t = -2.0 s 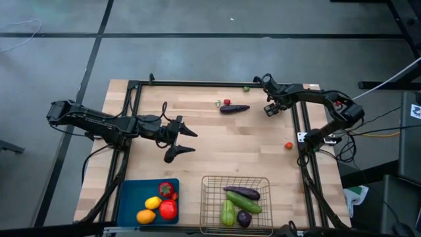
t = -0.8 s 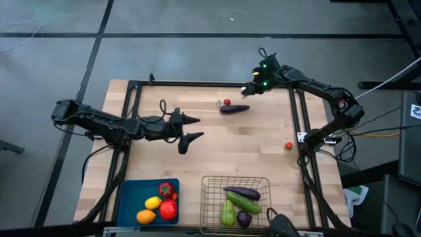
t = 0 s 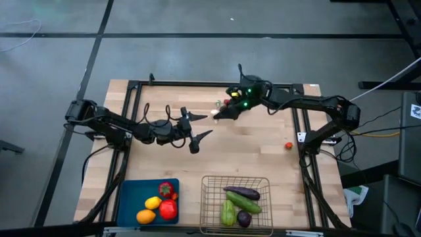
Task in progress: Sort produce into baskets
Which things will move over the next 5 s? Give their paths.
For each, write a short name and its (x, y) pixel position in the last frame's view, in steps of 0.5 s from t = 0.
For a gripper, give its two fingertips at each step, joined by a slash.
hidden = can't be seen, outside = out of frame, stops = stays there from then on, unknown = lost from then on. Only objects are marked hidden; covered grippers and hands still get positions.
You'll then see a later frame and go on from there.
white garlic bulb: (215, 114) (210, 118) (209, 117) (209, 117) (209, 117) (205, 128) (197, 146) (189, 164) (172, 179) (159, 187) (155, 190)
robot's left gripper: (208, 117)/(212, 130) (208, 115)/(213, 129) (207, 114)/(212, 127) (208, 115)/(211, 123) (208, 115)/(211, 123) (208, 116)/(211, 124) (208, 122)/(210, 129) (193, 155)/(194, 162) (164, 183)/(166, 188) (153, 190)/(155, 196) (145, 184)/(148, 190)
robot's right gripper: (214, 116)/(215, 115) (208, 122)/(210, 119) (207, 119)/(209, 116) (207, 118)/(209, 116) (206, 118)/(209, 114) (208, 117)/(210, 110) (221, 104)/(224, 97) (229, 109)/(233, 102) (230, 110)/(234, 103) stops

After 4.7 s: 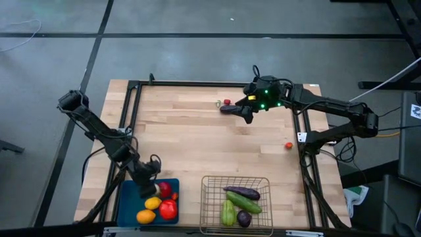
white garlic bulb: (155, 189) (155, 190) (158, 192) (183, 181) (207, 174) (214, 180) (213, 191) (213, 206) (214, 218) stops
robot's left gripper: (151, 189)/(153, 194) (145, 184)/(148, 189) (153, 194)/(155, 199) (183, 181)/(183, 184) (209, 172)/(207, 177) (215, 177)/(215, 182) (212, 181)/(212, 188) (213, 180)/(212, 188) (214, 177)/(214, 184) (219, 158)/(221, 164) (220, 152)/(222, 158)
robot's right gripper: (231, 112)/(235, 104) (231, 112)/(235, 104) (231, 112)/(235, 104) (231, 112)/(235, 104) (231, 112)/(235, 104) (231, 112)/(235, 104) (231, 112)/(235, 104) (237, 114)/(240, 105) (264, 123)/(268, 113) (276, 138)/(280, 129) (282, 144)/(288, 136)

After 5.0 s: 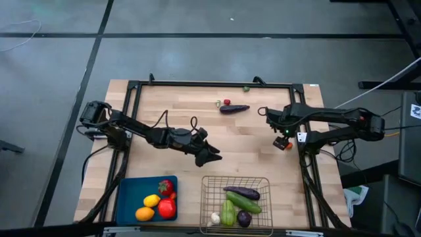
small red strawberry: (289, 145) (289, 145) (289, 145) (289, 145) (272, 141) (251, 136) (230, 130) (223, 125) stops
robot's left gripper: (220, 152)/(222, 158) (220, 153)/(222, 158) (220, 153)/(222, 158) (220, 152)/(222, 158) (220, 152)/(222, 159) (222, 140)/(224, 149) (220, 126)/(223, 138) (220, 122)/(224, 135) (220, 119)/(224, 132) stops
robot's right gripper: (282, 144)/(288, 136) (288, 147)/(291, 141) (289, 149)/(292, 143) (288, 149)/(291, 143) (287, 147)/(289, 143) (262, 138)/(264, 134) (229, 133)/(230, 131) (221, 127)/(222, 125) stops

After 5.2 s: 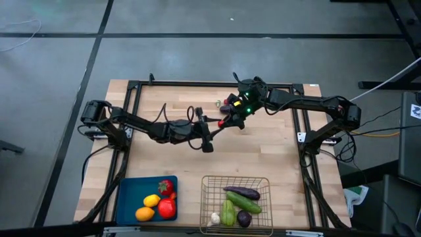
small red strawberry: (221, 124) (221, 124) (218, 132) hidden hidden hidden hidden hidden hidden hidden hidden
robot's left gripper: (222, 121)/(224, 128) (222, 122)/(224, 128) (219, 129)/(220, 134) (191, 165)/(192, 170) (161, 188)/(163, 192) (148, 190)/(151, 194) (146, 188)/(149, 191) (145, 186)/(151, 192) (145, 186)/(151, 193) (149, 182)/(155, 189) (150, 182)/(155, 188)
robot's right gripper: (221, 126)/(221, 124) (220, 126)/(221, 123) (220, 125)/(221, 120) (221, 123)/(221, 117) (223, 121)/(225, 115) (227, 119)/(230, 112) (232, 121)/(234, 113) (233, 120)/(235, 112) (246, 108)/(247, 99) (238, 111)/(239, 102) (243, 107)/(244, 98)

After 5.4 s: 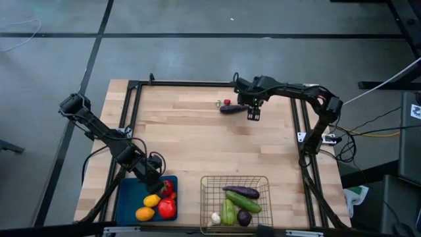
white garlic bulb: (215, 219) (216, 218) (216, 217) (215, 216) (215, 216) (215, 216) (215, 216) (214, 213) (214, 208) stops
robot's left gripper: (150, 182)/(156, 188) (152, 179)/(158, 186) (153, 179)/(158, 185) (154, 178)/(159, 184) (168, 176)/(173, 181) (200, 126)/(204, 130) (212, 100)/(217, 103) (217, 99)/(223, 101) (213, 99)/(220, 100) stops
robot's right gripper: (253, 111)/(254, 102) (241, 110)/(243, 102) (236, 112)/(238, 104) (238, 109)/(239, 100) (238, 111)/(238, 102) (238, 111)/(238, 102) (238, 111)/(238, 102) (241, 108)/(242, 100) (244, 110)/(244, 101) (242, 112)/(243, 103) (238, 112)/(237, 102)

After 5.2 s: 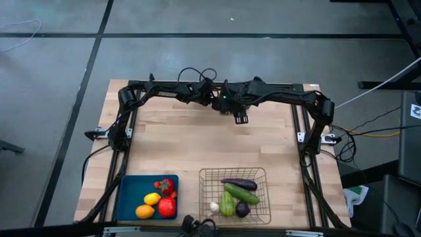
white garlic bulb: (214, 207) (214, 207) (214, 208) (216, 209) (216, 210) (214, 209) (213, 208) (212, 208) (215, 209) (221, 213) (222, 214)
wire basket: (234, 197) (234, 197) (235, 197) (236, 196) (235, 196) (234, 196) (232, 196) (232, 196) (235, 197) (241, 201) (242, 201)
robot's right gripper: (235, 111)/(234, 101) (231, 112)/(230, 102) (232, 112)/(231, 102) (233, 109)/(232, 99) (238, 97)/(239, 88) (244, 80)/(250, 76) (244, 81)/(252, 79) (231, 75)/(238, 74) (237, 81)/(244, 80) (244, 86)/(252, 85) (245, 85)/(253, 84)

